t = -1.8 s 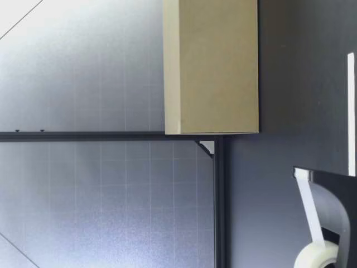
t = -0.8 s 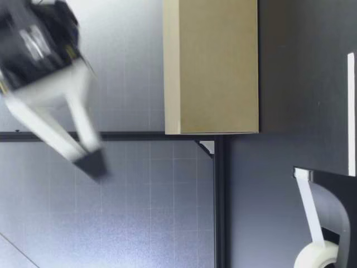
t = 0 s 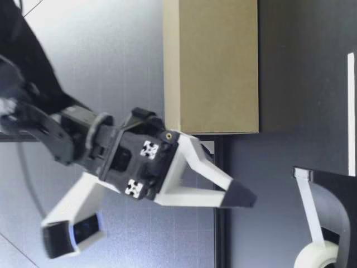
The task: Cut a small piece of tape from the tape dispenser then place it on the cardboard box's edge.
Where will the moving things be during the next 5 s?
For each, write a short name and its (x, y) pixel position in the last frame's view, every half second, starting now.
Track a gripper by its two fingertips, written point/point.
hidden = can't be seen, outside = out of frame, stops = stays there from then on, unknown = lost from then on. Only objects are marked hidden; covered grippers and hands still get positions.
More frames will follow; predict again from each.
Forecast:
small piece of translucent white tape: (308, 200) (308, 200) (308, 200) (308, 200) (306, 202) (298, 193) (288, 162) (291, 143) (317, 134) (277, 122) (169, 132)
left gripper: (254, 203)/(255, 199) (274, 205)/(277, 198) (293, 206)/(299, 197) (305, 207)/(309, 200) (306, 210)/(307, 207) (298, 202)/(299, 200) (287, 173)/(288, 170) (293, 150)/(294, 148) (319, 137)/(321, 135) (276, 129)/(277, 126) (168, 138)/(169, 135)

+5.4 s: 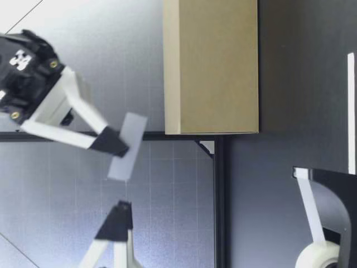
small piece of translucent white tape: (128, 147) (126, 168) (125, 176) (126, 175) (129, 171) (146, 151) (163, 131) (174, 130) (178, 130) stops
left gripper: (126, 152)/(127, 150) (122, 174)/(124, 172) (121, 182)/(123, 180) (126, 180)/(129, 177) (131, 170)/(136, 167) (126, 137)/(129, 134) (121, 103)/(123, 102) (147, 118)/(149, 117) (168, 125)/(169, 124) (173, 133)/(175, 131) (176, 138)/(177, 136)
right gripper: (120, 205)/(126, 202) (115, 195)/(122, 194) (114, 190)/(119, 189) (115, 189)/(118, 188) (120, 184)/(123, 183) (140, 160)/(143, 160) (160, 136)/(163, 137) (171, 135)/(175, 137) (176, 137)/(180, 138) (178, 137)/(181, 138) (176, 136)/(185, 141)

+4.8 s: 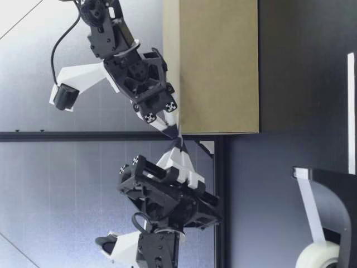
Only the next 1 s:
left gripper: (175, 137)/(177, 136) (176, 138)/(178, 137) (112, 138)/(114, 136)
right gripper: (179, 137)/(182, 138) (171, 135)/(190, 145) (162, 151)/(175, 162)

